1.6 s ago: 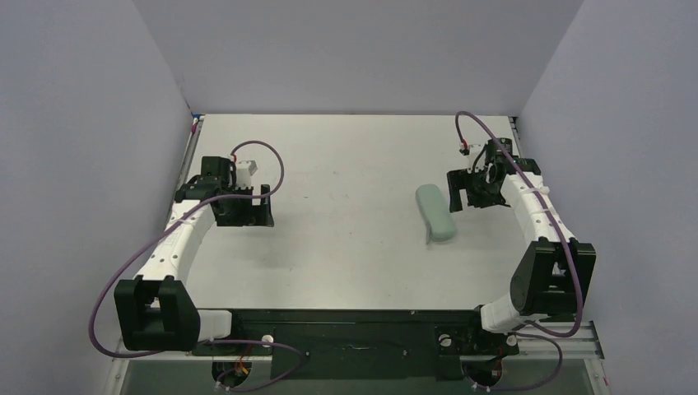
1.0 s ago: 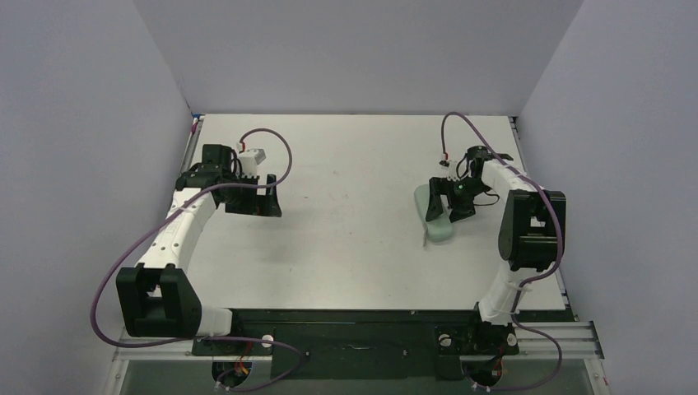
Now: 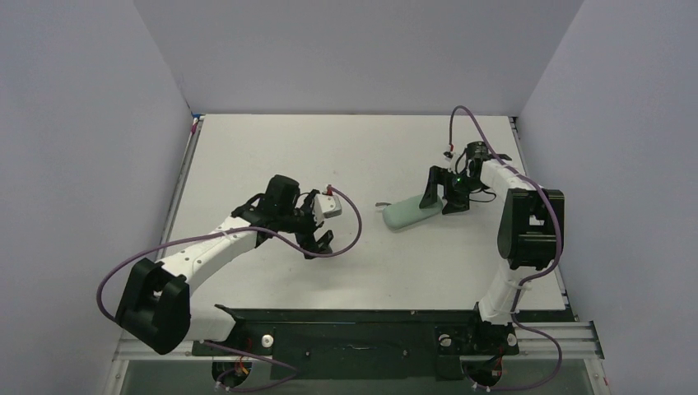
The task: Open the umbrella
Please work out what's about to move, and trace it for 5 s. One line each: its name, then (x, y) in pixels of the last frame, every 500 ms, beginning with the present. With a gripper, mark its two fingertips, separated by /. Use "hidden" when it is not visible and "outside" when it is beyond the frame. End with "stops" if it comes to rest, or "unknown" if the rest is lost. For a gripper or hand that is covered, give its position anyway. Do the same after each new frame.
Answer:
mint green zippered case: (413, 211) (402, 219) (390, 227) (384, 231) (382, 231) (381, 232) (379, 232) (378, 232) (379, 233) (383, 234) (388, 236)
robot's left gripper: (324, 225)/(333, 251) (342, 232)/(344, 250) (357, 249)/(357, 259) (354, 265)/(354, 272) (356, 261)/(357, 268) (360, 258)/(360, 265) (359, 249)/(360, 257) (362, 252)/(362, 252) (365, 262)/(365, 262) (358, 253)/(358, 253) (355, 248)/(355, 248)
robot's right gripper: (421, 205)/(439, 212) (415, 196)/(433, 201) (392, 210)/(401, 210) (392, 212)/(410, 212) (401, 228)/(420, 234) (382, 224)/(392, 228) (382, 223)/(387, 225) (382, 223)/(387, 225) (382, 220)/(387, 224) (393, 223)/(408, 228) (413, 228)/(423, 208)

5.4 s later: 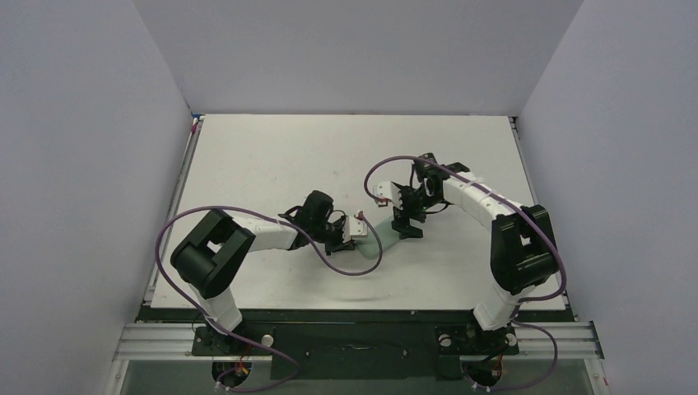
robot's left gripper: (355, 248)/(355, 248) (355, 248)/(355, 248) (353, 248)/(353, 248) (350, 263)/(350, 263) (352, 261)/(352, 261) (364, 242)/(364, 242) (365, 240)/(365, 240) (374, 268)/(374, 268) (368, 260)/(368, 260) (363, 245)/(363, 245) (361, 240)/(361, 240)
robot's right gripper: (399, 237)/(397, 212) (391, 232)/(387, 209) (389, 234)/(387, 224) (389, 240)/(389, 239) (390, 243)/(390, 243) (388, 243)/(394, 241) (381, 233)/(383, 233) (374, 225)/(376, 226) (386, 219)/(391, 221) (403, 226)/(414, 223) (373, 227)/(375, 227)

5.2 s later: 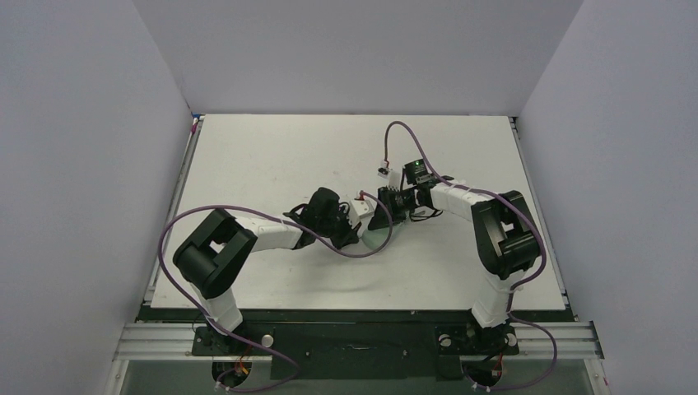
mint green zippered case: (383, 224) (385, 227) (389, 233) (395, 239) (398, 245) (396, 248) (394, 247) (389, 244) (389, 237) (387, 236) (380, 244)
robot's left gripper: (359, 241)/(359, 241) (372, 256)/(372, 256) (362, 238)/(362, 238) (365, 233)/(365, 233) (365, 232)/(365, 232) (359, 242)/(359, 242) (364, 252)/(364, 252) (382, 262)/(382, 262) (368, 238)/(376, 256) (325, 207)/(344, 222) (317, 203)/(340, 207)
robot's right gripper: (369, 228)/(369, 228) (371, 228)/(371, 228) (387, 208)/(393, 208) (402, 222)/(408, 211) (390, 239)/(393, 235) (393, 237)/(394, 237) (391, 239)/(392, 238) (385, 230)/(386, 230) (386, 221)/(389, 220) (381, 227)/(385, 225) (368, 243)/(371, 239)

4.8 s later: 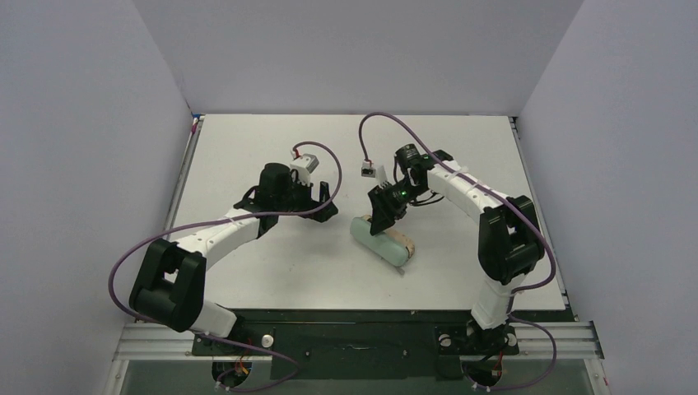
mint green zippered case: (382, 241) (378, 249) (376, 252) (375, 251) (372, 249) (402, 218) (458, 177) (476, 174) stops
beige folding umbrella: (387, 237) (386, 239) (385, 240) (384, 239) (382, 237) (412, 213) (467, 179) (479, 142) (453, 117) (409, 188) (389, 192)
robot's left gripper: (315, 202)/(337, 210) (331, 221)/(348, 223) (335, 242)/(342, 243) (335, 244)/(341, 245) (331, 241)/(337, 242) (315, 211)/(339, 217) (288, 174)/(314, 181) (276, 152)/(304, 157) (288, 141)/(311, 152) (317, 159)/(331, 177) (350, 174)/(358, 180)
robot's right gripper: (372, 232)/(375, 229) (363, 255)/(367, 250) (375, 233)/(383, 226) (376, 244)/(388, 232) (379, 239)/(387, 231) (408, 213)/(409, 212) (474, 171)/(476, 170) (482, 130)/(484, 130) (457, 107)/(459, 107) (412, 184)/(413, 183) (392, 195)/(393, 193)

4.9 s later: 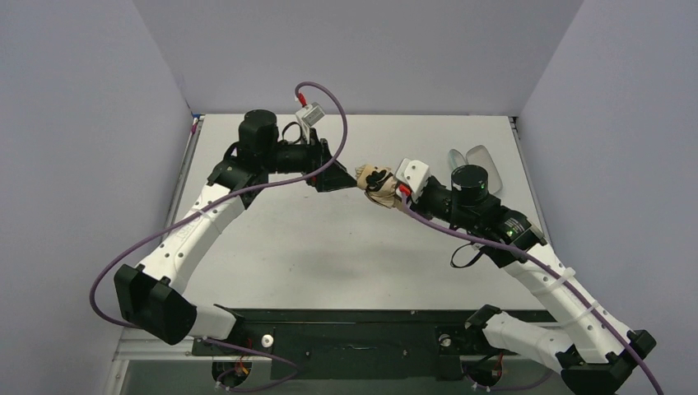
beige folding umbrella: (390, 191) (385, 195) (386, 199) (380, 204) (379, 215) (380, 227) (389, 242) (389, 239) stops
robot's left gripper: (347, 171)/(356, 181) (354, 180)/(358, 183) (356, 185)/(358, 186) (330, 179)/(330, 179) (301, 170)/(315, 185) (338, 197)/(340, 230) (347, 216)/(345, 240) (342, 228)/(342, 228) (340, 224)/(340, 225) (338, 223)/(337, 225) (315, 212)/(313, 229)
robot's right gripper: (396, 192)/(397, 190) (391, 199)/(392, 196) (390, 202)/(391, 199) (395, 209)/(395, 206) (402, 216)/(403, 214) (393, 227)/(394, 225) (386, 234)/(387, 232) (385, 240)/(391, 224) (387, 248)/(397, 221) (391, 244)/(394, 232) (400, 248)/(403, 236)

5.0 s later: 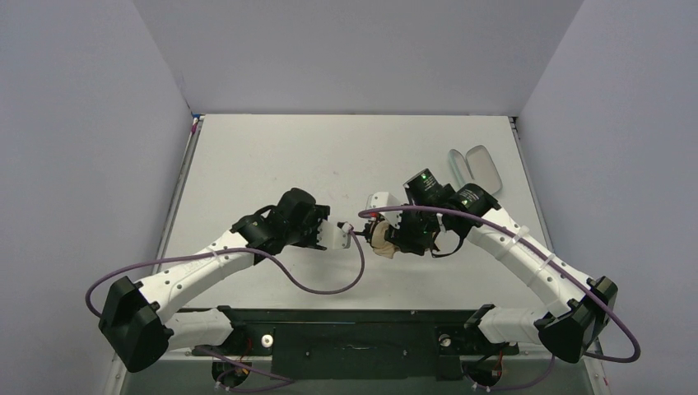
beige folding umbrella: (385, 237) (380, 238) (375, 238) (370, 234) (352, 202) (350, 138) (340, 115) (328, 110) (302, 97) (283, 99) (278, 105)
robot's left gripper: (310, 212)/(309, 228) (281, 225)/(279, 237) (281, 224)/(280, 235) (300, 203)/(299, 227) (321, 181)/(333, 216) (299, 119)/(323, 128) (338, 125)/(347, 133) (346, 124)/(351, 126) (333, 106)/(336, 103) (310, 112)/(313, 106) (309, 114)/(312, 108)
robot's right gripper: (402, 248)/(404, 237) (412, 252)/(414, 240) (412, 250)/(413, 238) (409, 249)/(412, 239) (392, 229)/(396, 221) (368, 167)/(373, 167) (357, 158)/(359, 158) (344, 167)/(347, 165) (373, 126)/(382, 122) (367, 142)/(380, 129) (339, 157)/(347, 145)

